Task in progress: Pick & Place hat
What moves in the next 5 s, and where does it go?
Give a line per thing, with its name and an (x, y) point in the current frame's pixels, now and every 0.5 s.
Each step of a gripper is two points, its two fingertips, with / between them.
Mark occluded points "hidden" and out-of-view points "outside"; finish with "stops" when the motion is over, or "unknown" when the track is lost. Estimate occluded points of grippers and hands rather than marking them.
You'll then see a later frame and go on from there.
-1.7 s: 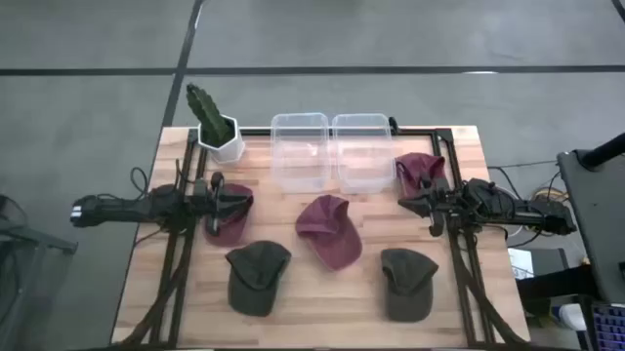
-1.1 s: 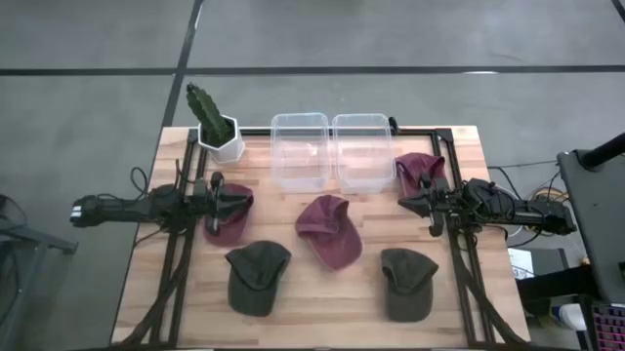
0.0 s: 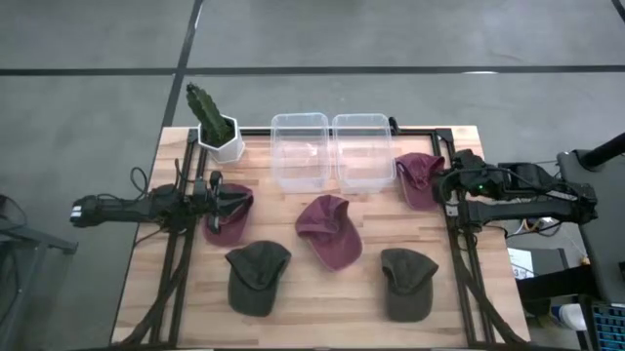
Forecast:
robot's right gripper: (432, 172)/(432, 172) (443, 176)/(447, 175) (442, 179)/(453, 179) (443, 181)/(456, 182) (441, 183)/(454, 185) (442, 170)/(455, 171) (439, 176)/(452, 177) (434, 178)/(446, 180) (430, 179)/(441, 181) (435, 179)/(437, 180) (447, 174)/(448, 174)

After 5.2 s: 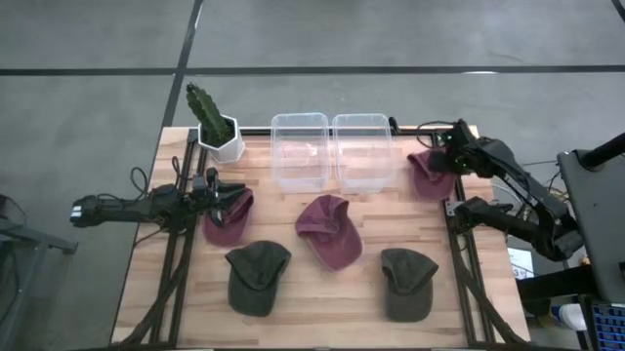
maroon baseball cap: (433, 174) (444, 139) (425, 121) (389, 128) (368, 140) (364, 144) (364, 146) (363, 148) (361, 151) (359, 155) (359, 158)
robot's right gripper: (452, 165)/(452, 165) (465, 136)/(466, 136) (443, 120)/(443, 120) (406, 125)/(406, 125) (384, 136)/(384, 136) (379, 140)/(379, 140) (382, 141)/(382, 141) (376, 146)/(380, 146) (372, 143)/(378, 143) (379, 147)/(386, 146) (377, 146)/(382, 144)

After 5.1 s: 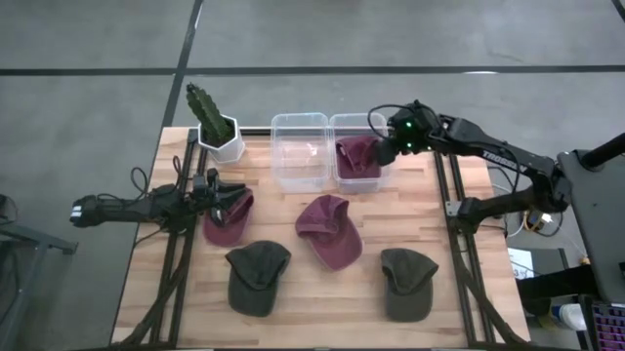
robot's right gripper: (378, 147)/(384, 144) (394, 152)/(398, 148) (385, 181)/(386, 176) (373, 212)/(374, 208) (367, 236)/(367, 232) (361, 247)/(362, 244) (360, 247)/(362, 242) (357, 245)/(363, 237) (348, 241)/(355, 232) stops

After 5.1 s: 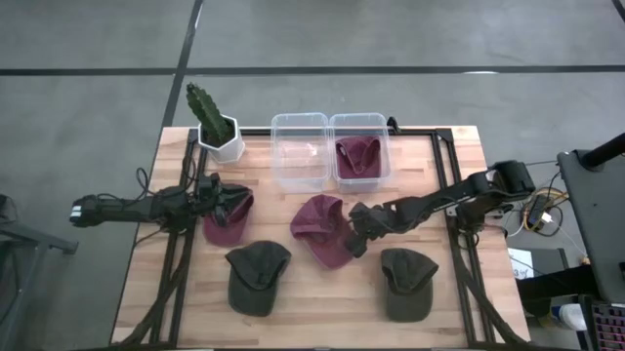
maroon baseball cap: (323, 231) (322, 231) (324, 235) (337, 240) (349, 195) (363, 164) (374, 140) (367, 140) (360, 140) stops
robot's right gripper: (346, 241)/(353, 232) (343, 241)/(347, 236) (345, 241)/(345, 240) (362, 247)/(362, 247) (375, 198)/(375, 197) (385, 168)/(385, 168) (387, 161)/(387, 161) (379, 156)/(379, 156) stops

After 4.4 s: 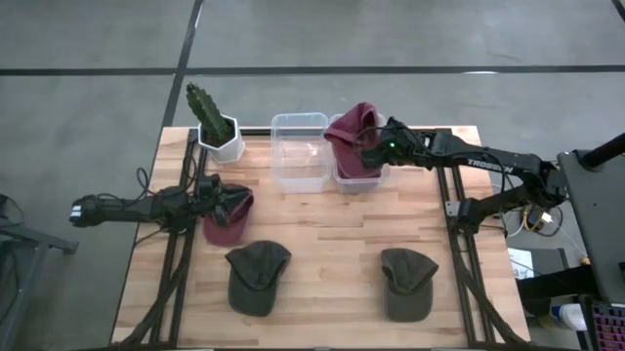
robot's left gripper: (249, 193)/(250, 195) (249, 193)/(250, 195) (249, 193)/(250, 195) (249, 193)/(250, 195) (249, 193)/(250, 195) (247, 189)/(247, 191) (244, 186)/(245, 189) (220, 196)/(223, 198) (209, 205)/(213, 207) stops
robot's right gripper: (374, 152)/(374, 152) (375, 154)/(377, 154) (374, 153)/(379, 152) (375, 158)/(380, 157) (379, 153)/(383, 152) (384, 148)/(387, 147) (397, 147)/(401, 144) (404, 146)/(407, 144) (403, 149)/(406, 146) stops

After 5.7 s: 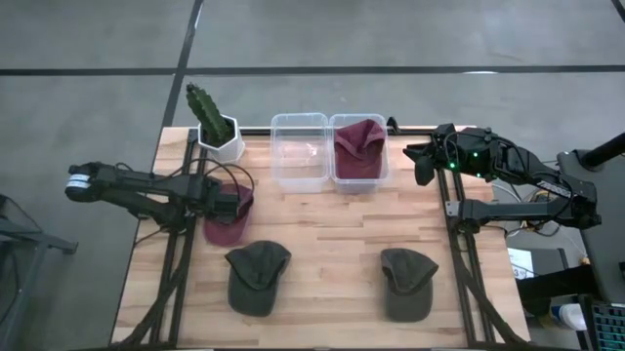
robot's left gripper: (206, 209)/(210, 211) (207, 209)/(218, 214) (207, 207)/(218, 211) (205, 221)/(218, 222) (249, 217)/(259, 218) (242, 220)/(253, 222) (247, 224)/(259, 226) (258, 223)/(269, 225) (241, 212)/(253, 214) (210, 213)/(223, 214) (209, 217)/(222, 218)

